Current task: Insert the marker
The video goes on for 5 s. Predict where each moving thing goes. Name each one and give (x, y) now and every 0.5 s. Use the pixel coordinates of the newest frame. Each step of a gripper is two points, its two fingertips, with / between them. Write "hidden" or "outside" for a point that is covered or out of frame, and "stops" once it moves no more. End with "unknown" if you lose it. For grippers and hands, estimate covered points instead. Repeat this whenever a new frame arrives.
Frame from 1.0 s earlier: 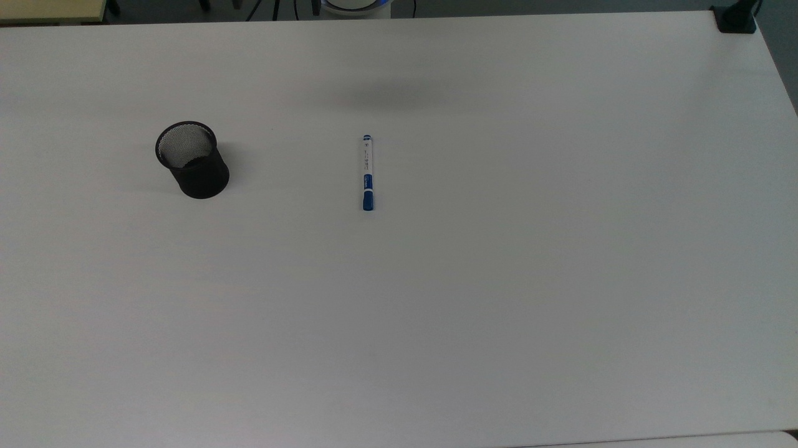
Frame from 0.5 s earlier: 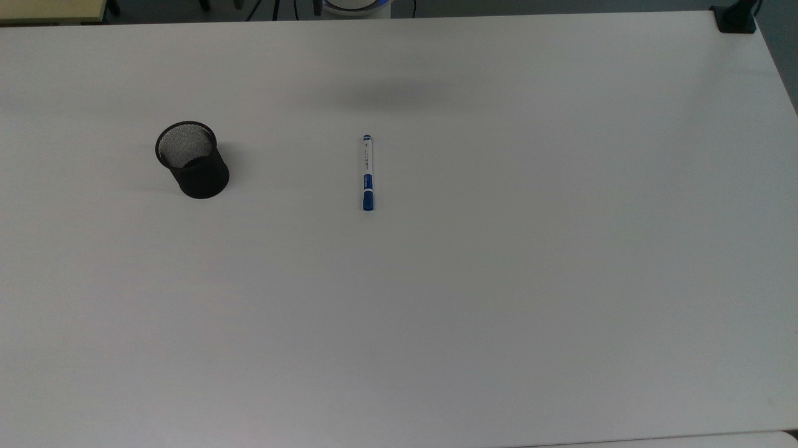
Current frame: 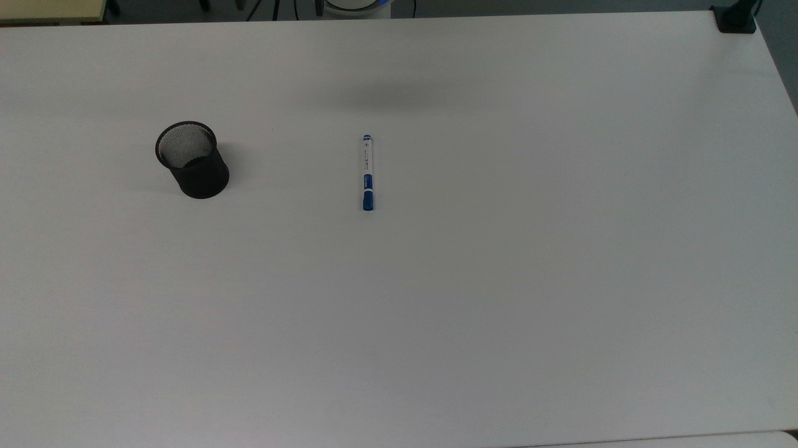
blue and white marker: (368, 173) (368, 173) (368, 173) (368, 173) (368, 173) (368, 173) (373, 175) (324, 153) (231, 126) (179, 130) (169, 139)
gripper: (244, 6)/(316, 11) (250, 32)/(319, 27) (298, 92)/(360, 94) (319, 149)/(375, 148) (345, 186)/(395, 186) (359, 201)/(392, 202) (368, 207)/(378, 207) (316, 186)/(327, 188) (207, 145)/(220, 149) (148, 147)/(161, 150) (145, 148)/(157, 151)

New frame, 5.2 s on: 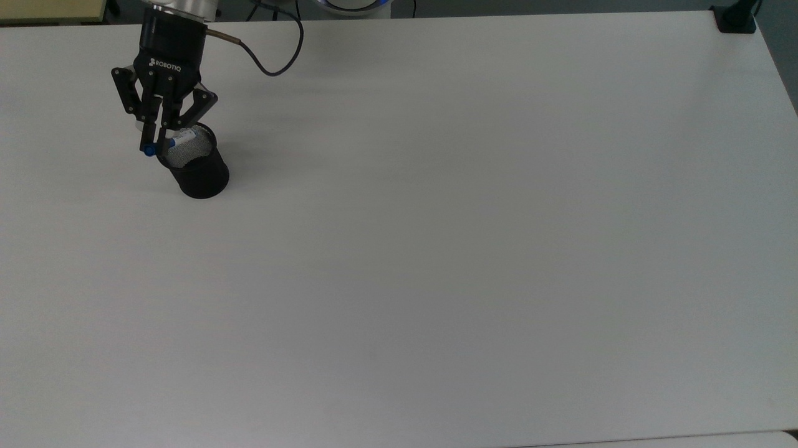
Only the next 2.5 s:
blue and white marker: (172, 142) (178, 156) (184, 161) stops
gripper: (148, 152)/(160, 155) (151, 165)/(163, 168) (122, 150)/(166, 163) (107, 129)/(168, 149) (127, 82)/(191, 106) (209, 18)/(273, 38)

